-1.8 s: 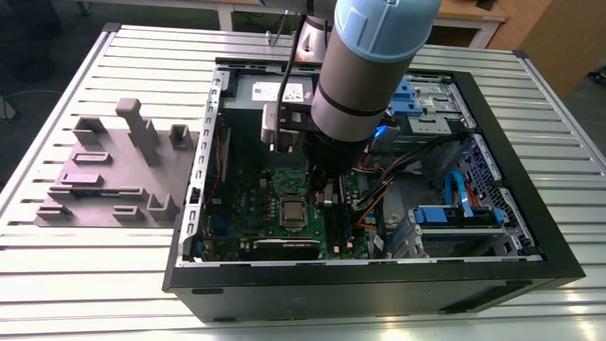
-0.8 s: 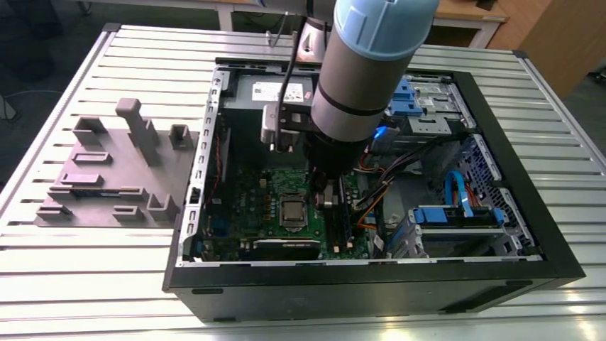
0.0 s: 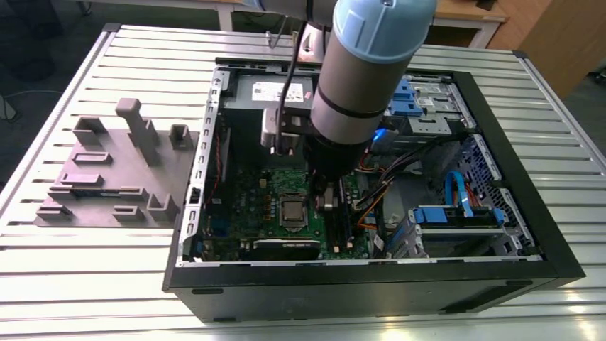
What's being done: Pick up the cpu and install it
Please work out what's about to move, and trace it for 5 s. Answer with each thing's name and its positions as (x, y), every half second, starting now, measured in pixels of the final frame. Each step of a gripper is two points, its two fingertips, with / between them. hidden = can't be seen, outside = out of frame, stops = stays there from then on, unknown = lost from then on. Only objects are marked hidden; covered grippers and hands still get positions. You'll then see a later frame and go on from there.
gripper: (314, 206)/(314, 207) (314, 209)/(314, 209) (314, 211)/(314, 212) (314, 214)/(314, 214) (314, 216)/(314, 216) (313, 219)/(313, 219) (313, 220)/(313, 220) stops

